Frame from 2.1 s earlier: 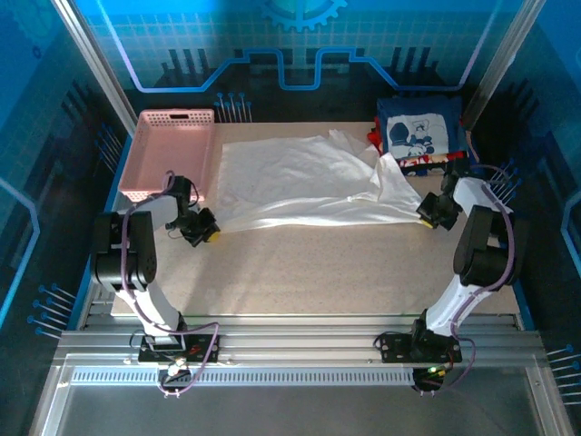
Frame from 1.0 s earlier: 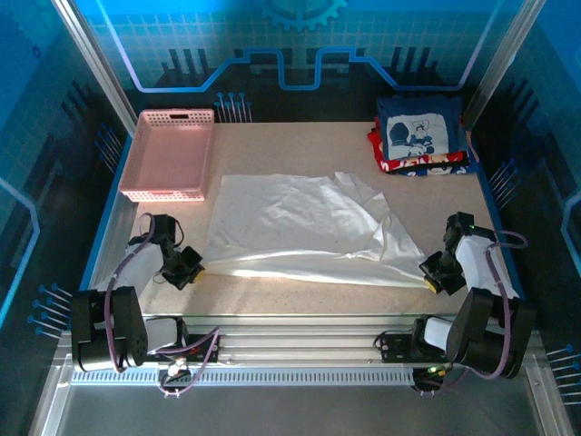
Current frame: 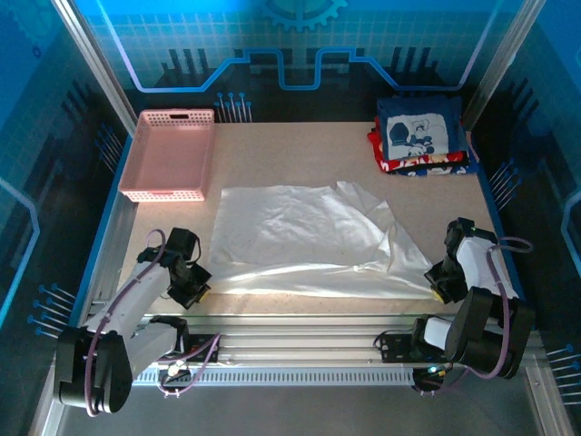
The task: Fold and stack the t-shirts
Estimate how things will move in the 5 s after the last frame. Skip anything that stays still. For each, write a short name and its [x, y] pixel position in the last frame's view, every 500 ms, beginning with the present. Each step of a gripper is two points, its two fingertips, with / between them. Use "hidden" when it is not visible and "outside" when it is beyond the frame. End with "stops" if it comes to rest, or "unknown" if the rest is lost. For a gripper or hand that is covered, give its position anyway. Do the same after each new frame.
white t-shirt: [312, 244] [313, 246] [313, 246] [313, 246] [313, 246] [313, 246] [313, 246] [314, 246] [316, 249] [320, 259] [320, 259]
robot's left gripper: [204, 294]/[204, 294] [190, 290]/[209, 268] [226, 234]/[254, 221] [236, 226]/[264, 215] [234, 229]/[261, 219] [234, 235]/[261, 224] [232, 243]/[259, 233] [236, 238]/[263, 225] [233, 256]/[258, 241] [231, 264]/[255, 247] [214, 201]/[235, 186]
robot's right gripper: [441, 298]/[441, 299] [428, 265]/[443, 282] [373, 271]/[389, 281] [374, 271]/[383, 276] [379, 261]/[380, 261] [356, 235]/[359, 236] [343, 222]/[356, 228] [362, 238]/[380, 252] [367, 246]/[386, 260] [376, 259]/[398, 274] [370, 197]/[392, 207]

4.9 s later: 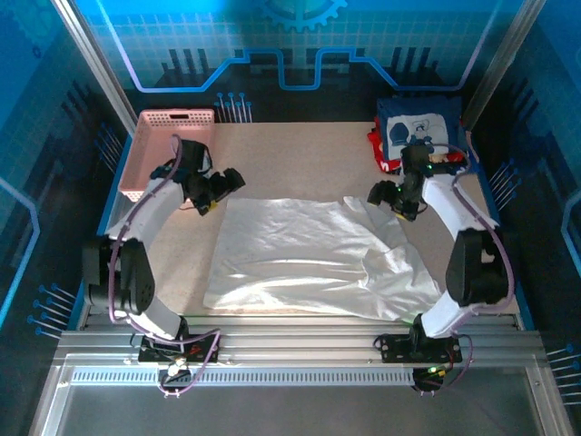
white t-shirt: [320, 259] [320, 259] [320, 259] [321, 259] [321, 259] [322, 259] [322, 259] [322, 259] [322, 259] [317, 253] [315, 248]
robot's left gripper: [217, 204]/[240, 187] [222, 201]/[240, 192] [239, 203]/[243, 201] [240, 206]/[240, 206] [235, 210]/[235, 210] [231, 213]/[231, 213] [231, 213]/[231, 213] [231, 213]/[231, 213] [230, 213]/[230, 213] [218, 206]/[218, 206] [219, 195]/[219, 195]
robot's right gripper: [373, 203]/[396, 214] [364, 195]/[384, 202] [365, 189]/[383, 194] [355, 199]/[369, 202] [368, 197]/[369, 197] [358, 186]/[372, 189] [373, 180]/[387, 183] [371, 189]/[382, 191] [373, 189]/[374, 189] [388, 167]/[388, 167] [387, 167]/[388, 167]

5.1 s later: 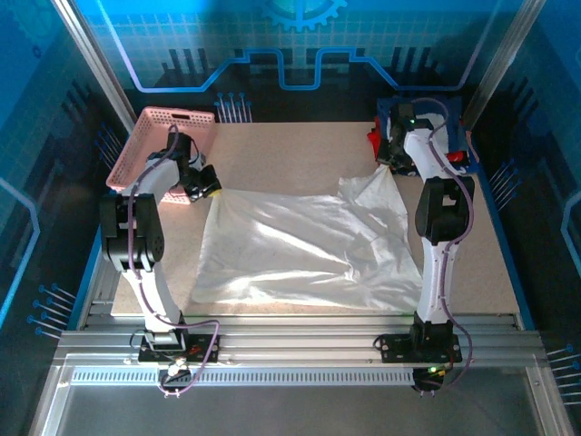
white t-shirt: [314, 247] [312, 244] [310, 247] [309, 252] [309, 260] [311, 265] [311, 267] stops
robot's left gripper: [218, 191]/[218, 191] [217, 190]/[217, 190] [214, 193]/[214, 193] [212, 204]/[212, 203] [206, 211]/[206, 211] [205, 231]/[205, 231] [206, 246]/[206, 246] [206, 249]/[206, 249] [191, 259]/[208, 245] [232, 207]/[251, 197] [262, 226]/[280, 220]
robot's right gripper: [387, 163]/[388, 164] [387, 163]/[388, 163] [397, 178]/[398, 178] [405, 200]/[406, 200] [412, 231]/[412, 232] [410, 252]/[411, 252] [411, 263]/[411, 264] [410, 271]/[411, 272] [405, 267]/[420, 279] [359, 222]/[375, 226] [341, 239]/[352, 239]

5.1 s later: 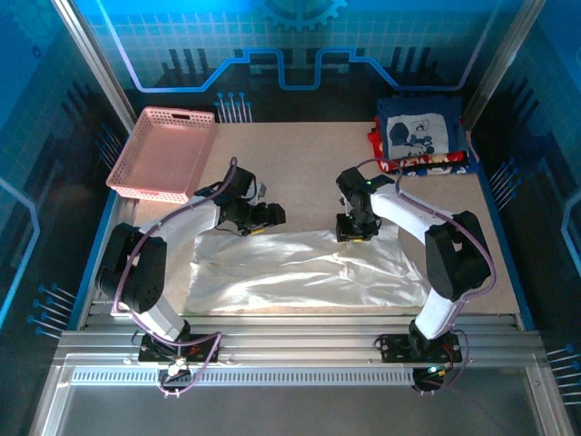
white t-shirt: [309, 270] [309, 270] [309, 270] [309, 270] [309, 270] [309, 270] [308, 270] [295, 258] [274, 220] stops
robot's left gripper: [264, 228]/[283, 222] [265, 230]/[284, 225] [263, 232]/[282, 227] [262, 234]/[281, 229] [262, 238]/[281, 233] [259, 235]/[278, 230] [243, 236]/[262, 228] [222, 237]/[241, 226] [217, 187]/[237, 174] [221, 213]/[241, 203] [226, 232]/[240, 225]
robot's right gripper: [343, 240]/[354, 240] [348, 242]/[356, 241] [351, 246]/[352, 246] [342, 264]/[343, 264] [337, 296]/[342, 295] [356, 250]/[377, 256] [365, 271]/[385, 279] [354, 249]/[373, 256] [317, 159]/[338, 165] [325, 134]/[351, 139] [311, 201]/[319, 203]

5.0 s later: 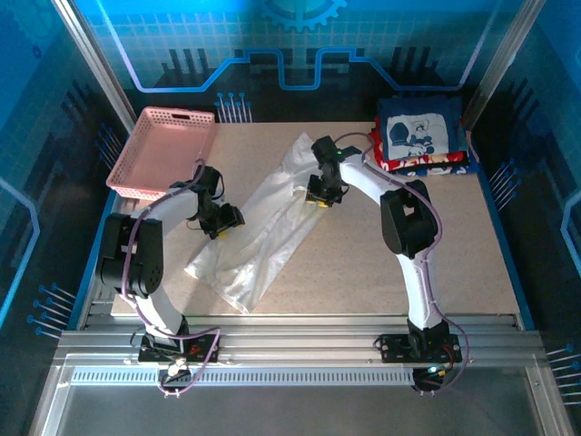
white t-shirt: [274, 218] [291, 208] [304, 200] [304, 200] [304, 200] [304, 200] [305, 200] [307, 204] [310, 207] [311, 207] [311, 183]
robot's left gripper: [226, 233]/[240, 226] [235, 240]/[248, 233] [269, 250]/[284, 241] [273, 251]/[286, 244] [259, 272]/[272, 265] [256, 279]/[270, 270] [257, 280]/[269, 272] [262, 278]/[263, 277] [270, 273]/[271, 272] [273, 271]/[273, 271] [275, 213]/[275, 213]
robot's right gripper: [311, 201]/[319, 204] [316, 184]/[325, 188] [320, 148]/[333, 159] [334, 188]/[352, 196] [337, 252]/[351, 262] [337, 263]/[350, 272] [328, 268]/[340, 275] [334, 272]/[335, 273] [342, 285]/[342, 285] [343, 282]/[344, 282] [338, 225]/[338, 226]

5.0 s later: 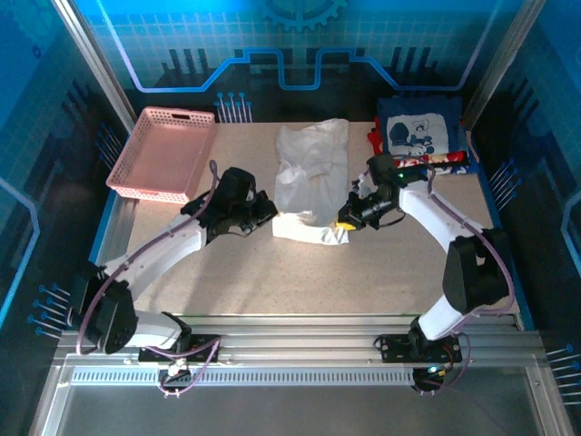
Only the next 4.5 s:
white t-shirt: [311, 183] [311, 178] [312, 176] [312, 176] [312, 176] [312, 176] [310, 186] [304, 214] [299, 232] [298, 224]
robot's left gripper: [275, 212]/[275, 212] [278, 178]/[278, 178] [282, 172]/[286, 168] [270, 149]/[283, 137] [263, 228]/[276, 215] [274, 227]/[284, 215] [286, 215]/[286, 215] [274, 248]/[275, 247] [266, 274]/[267, 273] [265, 230]/[266, 229]
robot's right gripper: [338, 225]/[338, 225] [341, 192]/[342, 192] [335, 181]/[341, 186] [340, 148]/[353, 156] [338, 226]/[353, 236] [334, 222]/[348, 233] [336, 221]/[337, 221] [335, 245]/[335, 246] [336, 273]/[337, 273] [329, 214]/[330, 214]

